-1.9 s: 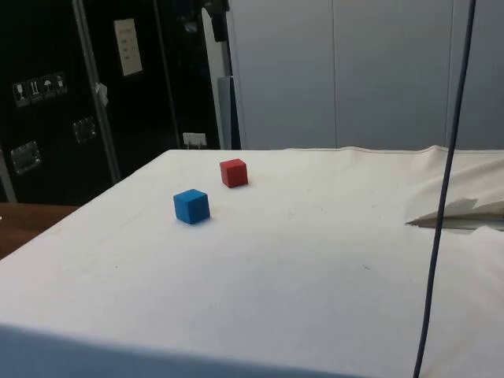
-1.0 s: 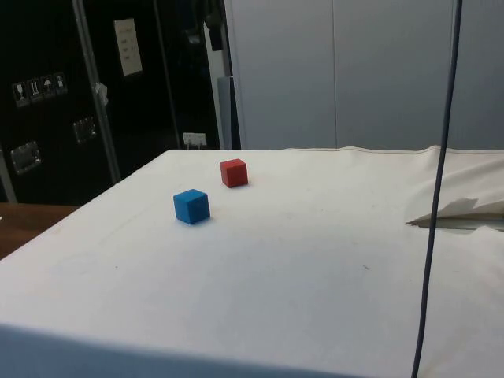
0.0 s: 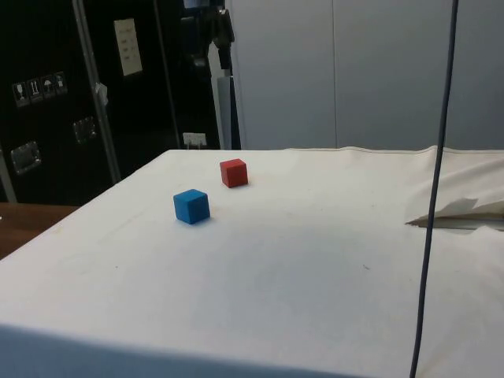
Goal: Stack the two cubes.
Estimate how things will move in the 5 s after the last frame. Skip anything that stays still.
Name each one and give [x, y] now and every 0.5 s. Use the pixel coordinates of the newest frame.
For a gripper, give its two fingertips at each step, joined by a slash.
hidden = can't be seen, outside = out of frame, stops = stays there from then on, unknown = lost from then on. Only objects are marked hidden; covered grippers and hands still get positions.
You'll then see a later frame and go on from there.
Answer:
black robot gripper: [205, 80]/[226, 68] [203, 92]/[228, 79] [201, 103]/[230, 90] [198, 113]/[231, 99] [194, 113]/[230, 100] [191, 113]/[228, 101] [189, 118]/[229, 106] [193, 124]/[235, 113] [196, 124]/[239, 113] [197, 125]/[241, 114] [199, 126]/[243, 115]

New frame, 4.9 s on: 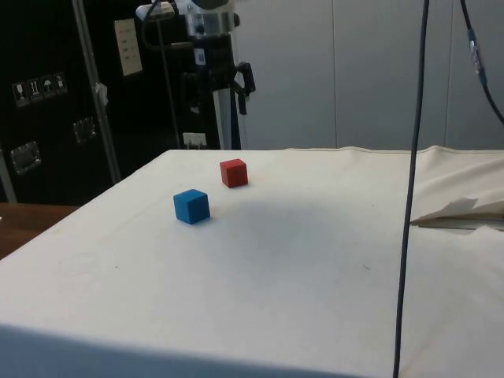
red cube: [234, 173] [234, 173] [234, 173] [234, 173] [234, 173] [234, 173] [234, 173] [235, 173] [235, 172] [236, 172] [233, 161]
black robot gripper: [198, 125]/[243, 114] [199, 128]/[243, 118] [200, 132]/[244, 121] [202, 139]/[244, 129] [204, 146]/[245, 137] [209, 154]/[245, 143] [215, 161]/[251, 150] [219, 166]/[251, 156] [221, 171]/[249, 162] [224, 176]/[246, 167] [221, 166]/[242, 158]

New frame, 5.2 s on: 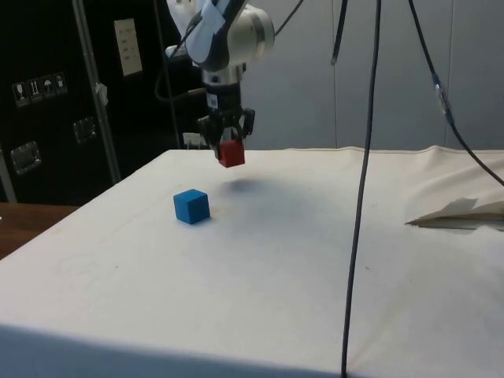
red cube: [231, 154] [223, 132] [213, 123] [202, 114] [188, 122] [174, 131] [175, 143] [179, 156] [183, 170] [186, 179] [187, 182]
black robot gripper: [218, 158]/[240, 150] [209, 137]/[232, 128] [197, 128]/[222, 119] [186, 119]/[213, 109] [172, 128]/[199, 117] [157, 136]/[186, 125] [158, 149]/[187, 137] [163, 162]/[191, 150] [168, 176]/[195, 164] [171, 186]/[198, 173] [167, 179]/[199, 166]

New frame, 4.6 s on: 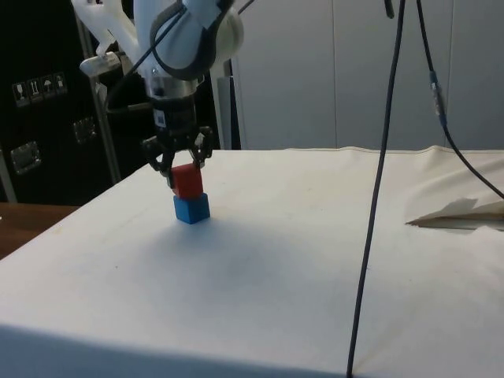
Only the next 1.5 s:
black robot gripper: [172, 187]/[198, 175] [165, 177]/[200, 163] [159, 166]/[201, 152] [153, 156]/[202, 140]

